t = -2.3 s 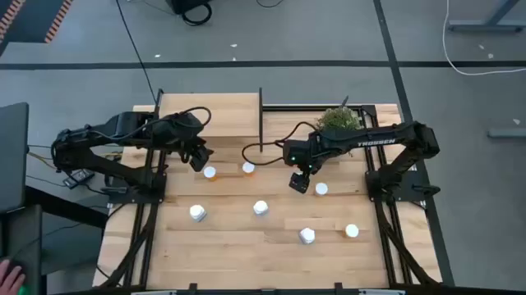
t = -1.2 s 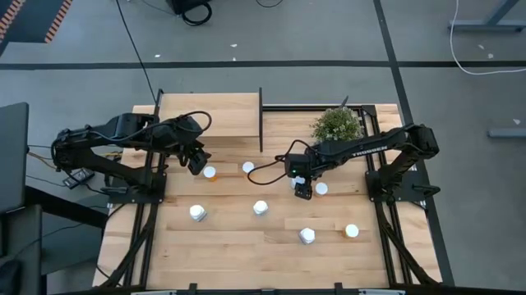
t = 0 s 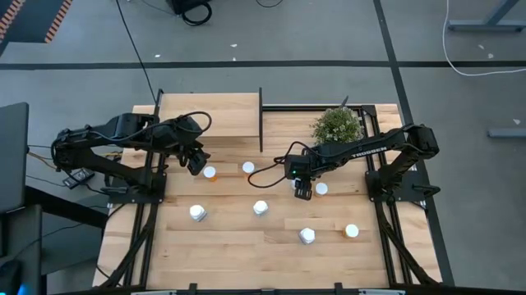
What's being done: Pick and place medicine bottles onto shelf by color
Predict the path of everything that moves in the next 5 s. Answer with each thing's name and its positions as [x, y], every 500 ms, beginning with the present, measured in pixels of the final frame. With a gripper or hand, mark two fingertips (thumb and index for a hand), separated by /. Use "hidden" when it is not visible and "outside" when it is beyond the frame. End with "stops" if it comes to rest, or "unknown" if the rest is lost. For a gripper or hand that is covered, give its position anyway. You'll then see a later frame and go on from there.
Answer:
white medicine bottle: [298, 183] [298, 183] [298, 183] [292, 174] [274, 154] [257, 133] [249, 121] [249, 120] [250, 123] [250, 121] [251, 118]
robot's left gripper: [203, 146]/[210, 156] [203, 146]/[210, 156] [203, 146]/[210, 156] [203, 146]/[210, 156] [203, 147]/[210, 155] [200, 144]/[206, 152] [196, 144]/[202, 151] [195, 137]/[201, 145] [195, 137]/[201, 144] [194, 136]/[202, 143] [206, 129]/[214, 140]
robot's right gripper: [297, 184]/[299, 174] [297, 187]/[298, 172] [300, 189]/[299, 175] [298, 187]/[298, 176] [295, 181]/[295, 170] [265, 130]/[271, 121] [252, 116]/[258, 108] [249, 120]/[254, 112] [251, 128]/[256, 118] [247, 120]/[252, 110] [248, 112]/[254, 102]

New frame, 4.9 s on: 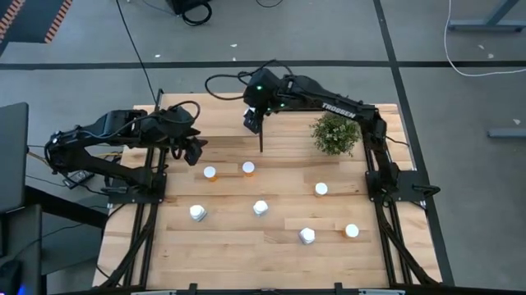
white medicine bottle: [251, 118] [251, 118] [252, 119] [252, 119] [251, 118] [251, 118] [250, 115] [247, 107] [248, 100] stops
robot's left gripper: [202, 132]/[209, 141] [236, 104]/[244, 119] [255, 116]/[263, 133] [247, 104]/[257, 120] [248, 106]/[256, 122] [250, 108]/[257, 124] [249, 107]/[256, 120] [246, 96]/[251, 105] [250, 93]/[255, 101] [246, 89]/[251, 97] [245, 88]/[251, 97]
robot's right gripper: [246, 116]/[251, 106] [275, 109]/[282, 95] [298, 107]/[305, 91] [300, 102]/[309, 87] [302, 95]/[313, 81] stops

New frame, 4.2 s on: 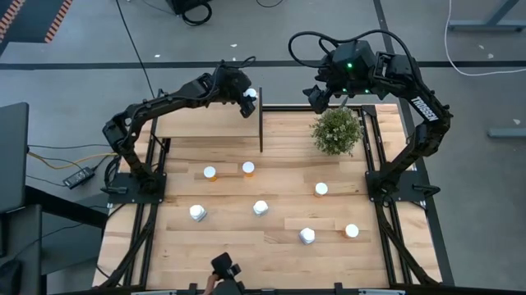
human hand: [222, 282]/[215, 275] [221, 282]/[213, 274] [219, 281]/[210, 272] [217, 282]/[207, 272] [209, 287]/[200, 278] outside outside outside outside outside outside
robot's left gripper: [249, 92]/[255, 100] [245, 88]/[251, 96] [244, 88]/[251, 97] [240, 94]/[249, 106] [241, 92]/[250, 105] [223, 101]/[234, 112] [241, 143]/[249, 158] [243, 158]/[253, 173] [241, 161]/[252, 176] [243, 163]/[254, 178] [245, 160]/[256, 173]
robot's right gripper: [303, 92]/[315, 80] [303, 92]/[315, 80] [303, 92]/[315, 80] [303, 92]/[314, 80] [303, 92]/[314, 80] [303, 93]/[314, 80] [304, 120]/[311, 104] [316, 135]/[321, 117] [335, 126]/[340, 109] [335, 122]/[341, 105] [336, 120]/[342, 103]

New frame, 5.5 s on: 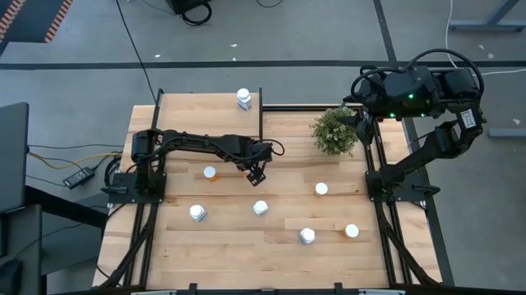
orange pill bottle with white cap: [248, 170] hidden hidden hidden hidden hidden hidden hidden hidden [241, 120] [241, 120]
robot's left gripper: [246, 161]/[255, 173] [247, 163]/[254, 172] [245, 166]/[252, 175] [253, 159]/[259, 168] [249, 134]/[255, 145] [239, 114]/[244, 125] [239, 114]/[244, 124] [241, 116]/[245, 126] [239, 112]/[244, 124] [240, 107]/[247, 122] [271, 88]/[281, 105]

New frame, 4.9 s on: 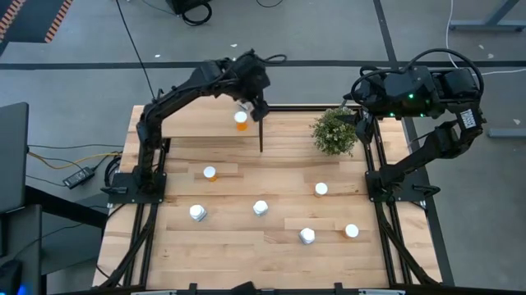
robot's left gripper: [259, 91]/[269, 109] [295, 85]/[304, 98] [304, 97]/[312, 110] [257, 113]/[264, 127] [218, 149]/[222, 160] [201, 168]/[211, 179] [203, 168]/[218, 178] [208, 168]/[221, 179] [208, 169]/[219, 179] stops

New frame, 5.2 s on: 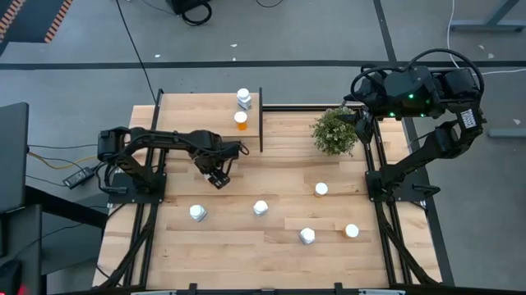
orange pill bottle with white cap: [210, 174] [214, 166] hidden hidden hidden hidden [218, 100] stops
robot's left gripper: [207, 173]/[214, 181] [215, 157]/[222, 166] [207, 122]/[214, 131] [209, 108]/[217, 116] [216, 89]/[224, 97] [215, 90]/[222, 99] [213, 93]/[219, 102] [214, 94]/[220, 103] [214, 94]/[221, 104] [214, 94]/[221, 104] [220, 89]/[227, 100]

